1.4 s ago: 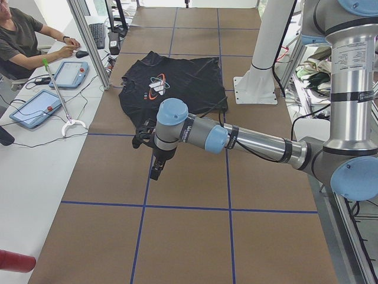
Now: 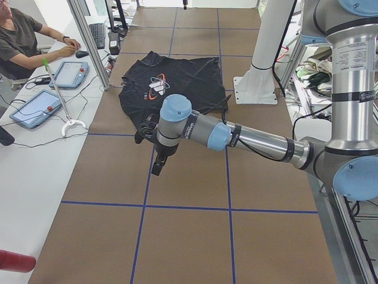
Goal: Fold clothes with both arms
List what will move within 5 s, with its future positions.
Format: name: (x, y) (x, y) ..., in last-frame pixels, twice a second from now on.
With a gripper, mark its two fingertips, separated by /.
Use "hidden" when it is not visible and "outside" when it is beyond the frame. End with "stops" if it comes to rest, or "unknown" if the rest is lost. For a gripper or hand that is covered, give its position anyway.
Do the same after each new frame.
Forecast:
robot's right gripper: (186, 9)/(187, 4) (183, 18)/(182, 14) (165, 32)/(166, 28) (156, 40)/(159, 36) (154, 49)/(155, 45) (153, 52)/(154, 48) (153, 52)/(153, 51) (149, 48)/(149, 48) (150, 53)/(150, 53) (150, 66)/(150, 66) (152, 71)/(152, 71)

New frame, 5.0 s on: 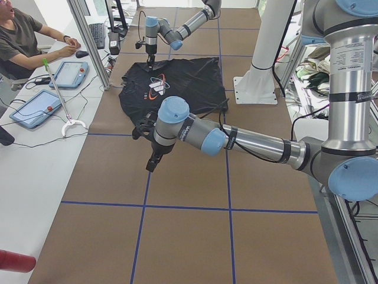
robot's left gripper: (152, 169)/(162, 151) (148, 150)/(157, 135) (142, 136)/(151, 123) (141, 134)/(149, 124) (143, 133)/(149, 125) (141, 134)/(146, 127) (139, 133)/(144, 126) (139, 133)/(143, 127) (140, 129)/(141, 129) (143, 102)/(143, 102) (149, 88)/(149, 87)
robot's right gripper: (152, 71)/(152, 71) (152, 71)/(154, 68) (159, 66)/(161, 62) (163, 64)/(165, 60) stops

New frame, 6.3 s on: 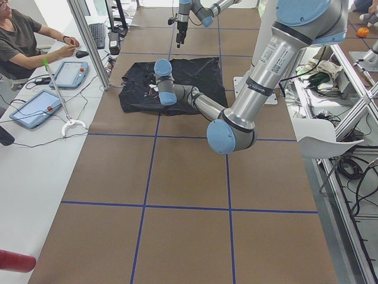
robot's left gripper: (162, 96)/(164, 82) (171, 94)/(173, 79) (176, 91)/(177, 75) (176, 88)/(178, 73) (176, 88)/(178, 72) (177, 89)/(178, 73) (177, 89)/(178, 74) (177, 90)/(178, 75) (177, 90)/(178, 75) (182, 88)/(182, 73) (207, 96)/(204, 83)
robot's right gripper: (179, 47)/(183, 43) (186, 46)/(190, 42) (201, 54)/(204, 49) (210, 58)/(213, 53) (214, 60)/(218, 54) (215, 60)/(220, 55) (216, 60)/(220, 55) (216, 60)/(220, 56) (219, 58)/(219, 58) (220, 54)/(220, 54) (224, 50)/(224, 50)

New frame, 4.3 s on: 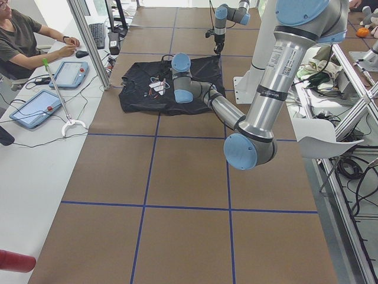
black printed T-shirt: (173, 86) (176, 85) (178, 84) (179, 84) (180, 83) (180, 83) (179, 83) (178, 82) (177, 81) (169, 82) (161, 83)
robot's left gripper: (178, 89)/(179, 74) (195, 92)/(194, 77) (219, 102)/(215, 89) (232, 107)/(228, 95) (231, 109)/(227, 99) (229, 112)/(226, 102) (228, 107)/(226, 102) (227, 100)/(227, 100) (222, 84)/(222, 84) (194, 76)/(194, 76) (169, 85)/(169, 85)
robot's right gripper: (219, 57)/(219, 57) (222, 51)/(223, 51) (225, 49)/(225, 49) (225, 49)/(225, 49) (225, 49)/(225, 49) (225, 49)/(225, 49) (225, 49)/(225, 49) (225, 49)/(225, 49) (222, 41)/(222, 41) (199, 37)/(199, 37) (170, 36)/(171, 36)

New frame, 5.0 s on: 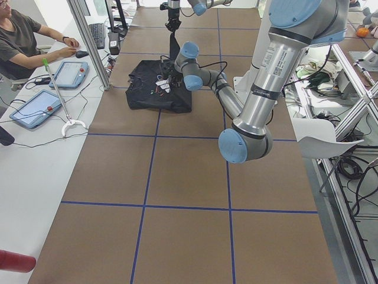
robot's left gripper: (171, 84)/(171, 84) (156, 94)/(156, 94) (149, 100)/(149, 100) (143, 104)/(143, 104) (139, 107)/(138, 104) (138, 106)/(137, 99) stops
robot's right gripper: (172, 36)/(172, 36) (154, 35)/(155, 35) (151, 44)/(151, 44) (149, 49)/(149, 49) (147, 51)/(149, 50) (150, 50)/(159, 48) (172, 56)/(180, 55) (176, 59)/(184, 57) (178, 59)/(185, 57) (181, 60)/(183, 59) (183, 59)/(183, 59)

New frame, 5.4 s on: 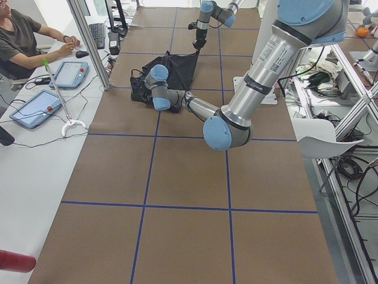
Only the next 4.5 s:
black printed T-shirt: (167, 80) (183, 77) (199, 75) (199, 75) (199, 75) (199, 75) (198, 76) (195, 78) (180, 81) (168, 84)
robot's left gripper: (142, 98)/(141, 91) (155, 90)/(152, 82) (175, 94)/(171, 84) (191, 102)/(187, 93) (191, 104)/(188, 97) (188, 104)/(186, 99) (185, 101)/(185, 101) (173, 99)/(173, 99) (141, 94)/(141, 94) (127, 89)/(127, 89)
robot's right gripper: (196, 54)/(196, 54) (230, 52)/(230, 52) (239, 51)/(242, 47) (227, 45)/(234, 41) (226, 44)/(233, 40) (226, 44)/(233, 40) (226, 45)/(233, 40) (225, 44)/(232, 39) (223, 42)/(231, 38) (220, 41)/(228, 37)

